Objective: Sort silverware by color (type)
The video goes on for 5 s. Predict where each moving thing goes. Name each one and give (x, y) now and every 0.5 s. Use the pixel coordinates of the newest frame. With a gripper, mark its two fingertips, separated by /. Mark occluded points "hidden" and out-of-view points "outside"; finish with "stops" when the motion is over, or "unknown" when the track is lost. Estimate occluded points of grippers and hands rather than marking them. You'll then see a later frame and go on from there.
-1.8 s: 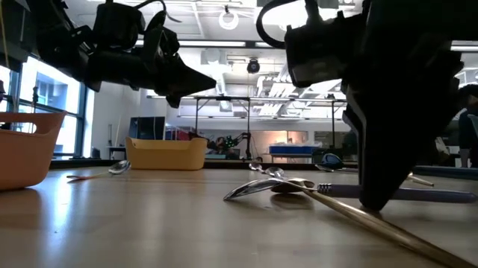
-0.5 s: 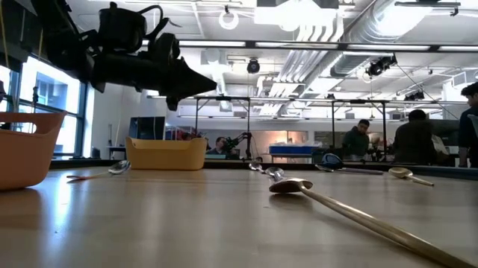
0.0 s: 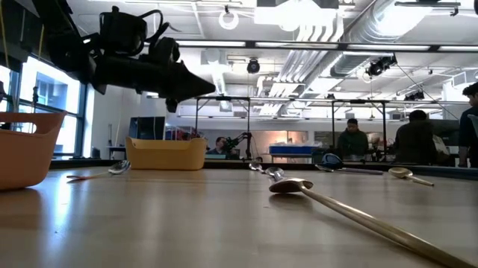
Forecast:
small silver spoon: (260, 168) (260, 168) (260, 168) (260, 168) (260, 168) (260, 168) (260, 168) (260, 168) (258, 169) (227, 135) (200, 110)
robot's left gripper: (216, 89)/(216, 89) (215, 88)/(215, 88) (211, 101)/(211, 101) (206, 102)/(206, 102) (198, 112)/(198, 112) (194, 119)/(194, 119) (193, 120)/(193, 120) (193, 121)/(193, 121) (193, 122)/(193, 122) (180, 124)/(180, 124) (172, 101)/(172, 101)
robot's right gripper: outside outside (316, 89)/(316, 89) (270, 121)/(270, 121) (271, 111)/(274, 113) (272, 132)/(282, 136) (268, 142)/(277, 147) (253, 166)/(264, 167) (259, 172)/(260, 172) (235, 146)/(236, 146) (196, 94)/(196, 95)

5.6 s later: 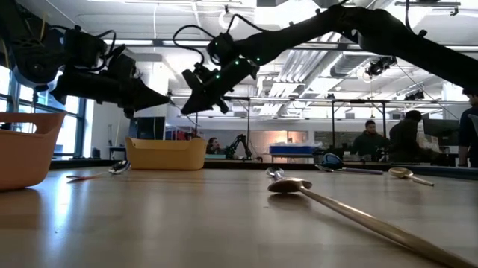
small silver spoon: (183, 112) (180, 124) (178, 135) hidden hidden hidden hidden hidden hidden hidden hidden
gray-handled spoon: (277, 175) (277, 175) (277, 175) (277, 175) (277, 175) (277, 175) (277, 175) (277, 175) (277, 175) (315, 134) (363, 83)
robot's left gripper: (169, 99)/(169, 99) (170, 99)/(170, 99) (170, 99)/(170, 99) (171, 99)/(171, 99) (171, 99)/(171, 99) (170, 100)/(170, 100) (170, 101)/(170, 101) (174, 100)/(174, 100) (177, 100)/(177, 100) (178, 103)/(178, 103) (178, 107)/(178, 107)
robot's right gripper: (183, 111)/(183, 111) (183, 128)/(183, 128) (182, 139)/(182, 139) (179, 144)/(181, 144) (174, 115)/(175, 115) (165, 112)/(166, 112) (226, 95)/(226, 95) (291, 130)/(296, 132) (277, 160)/(283, 166) (271, 170)/(274, 174) (267, 148)/(267, 148)

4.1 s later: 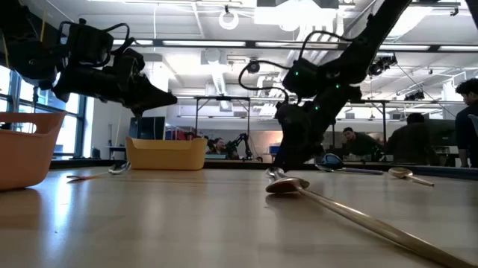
gray-handled spoon: (277, 175) (325, 124) (372, 73) (420, 22) hidden hidden hidden hidden hidden hidden hidden
blue plastic basket: (476, 130) (476, 130) (476, 130) (476, 130) (476, 130) (475, 134) (473, 140) stops
robot's left gripper: (178, 100)/(178, 100) (179, 103)/(179, 103) (178, 107)/(178, 107) (176, 114)/(176, 114) (176, 112)/(176, 112) (187, 98)/(187, 98) (198, 82)/(198, 82) (217, 80)/(217, 80) (244, 96)/(244, 96) (257, 89)/(257, 89) (257, 55)/(254, 53)
robot's right gripper: (276, 165)/(282, 171) (272, 172)/(273, 174) (270, 133)/(270, 133) (380, 44)/(380, 44) outside outside (475, 96)/(477, 102) (365, 96)/(365, 96) (304, 86)/(304, 86) (308, 88)/(308, 88) (310, 69)/(310, 69)

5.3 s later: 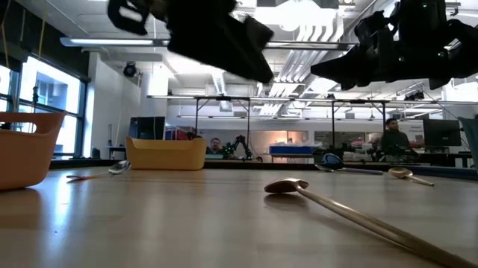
long gold spoon: (363, 219) (363, 219) (367, 217) (353, 210) (221, 183) (90, 113) (16, 65) hidden hidden hidden hidden
robot's left gripper: (269, 83)/(256, 80) (305, 167)/(285, 172) (309, 184)/(295, 190) (276, 208)/(274, 208) (202, 186)/(202, 186) (130, 106)/(130, 106) outside outside outside outside (128, 73)/(127, 73)
robot's right gripper: (311, 69)/(311, 69) (311, 75)/(311, 75) (312, 74)/(312, 74) (312, 75)/(312, 75) (312, 76)/(312, 76) (312, 76)/(312, 76) (312, 78)/(312, 78) (312, 78)/(312, 78) (313, 80)/(313, 80) (313, 80)/(313, 80) (312, 72)/(312, 72)

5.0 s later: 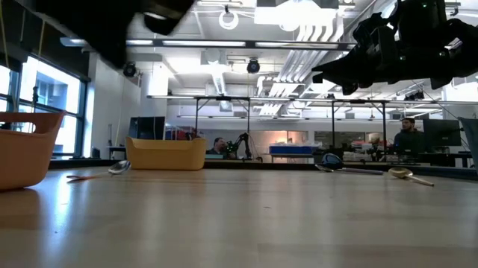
robot's left gripper: (128, 73)/(127, 73) (269, 90)/(269, 90) (234, 115)/(234, 115) (226, 103)/(226, 103) (228, 99)/(228, 99) (224, 102)/(224, 102) (224, 103)/(224, 103) (217, 104)/(217, 104) (195, 107)/(195, 107) (189, 107)/(189, 107) (190, 106)/(190, 105)
robot's right gripper: (312, 72)/(312, 72) (312, 79)/(312, 79) (312, 93)/(312, 93) (312, 92)/(312, 94) (312, 94)/(315, 100) (312, 94)/(316, 101) (312, 94)/(315, 100) (313, 98)/(316, 104) (314, 110)/(316, 112) (333, 104)/(333, 105) (344, 125)/(349, 126)

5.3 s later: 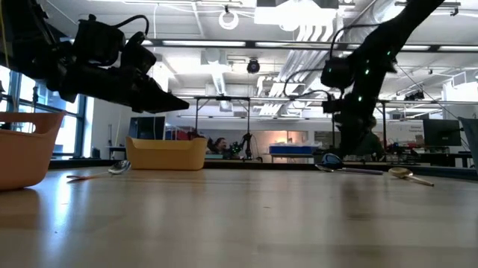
gray-handled spoon: (349, 170) (349, 170) (343, 157) (363, 113) (429, 80) (472, 84) hidden hidden hidden hidden hidden
blue plastic basket: (472, 141) (472, 141) (472, 141) (472, 141) (472, 141) (472, 141) (472, 141) (469, 149) (465, 153) (465, 153) (468, 146)
robot's right gripper: (343, 155)/(347, 154) (343, 174)/(348, 172) (341, 169)/(342, 169) (344, 114)/(345, 115) (442, 58)/(444, 62) outside outside outside outside (449, 97)/(449, 98) (415, 125)/(415, 125)

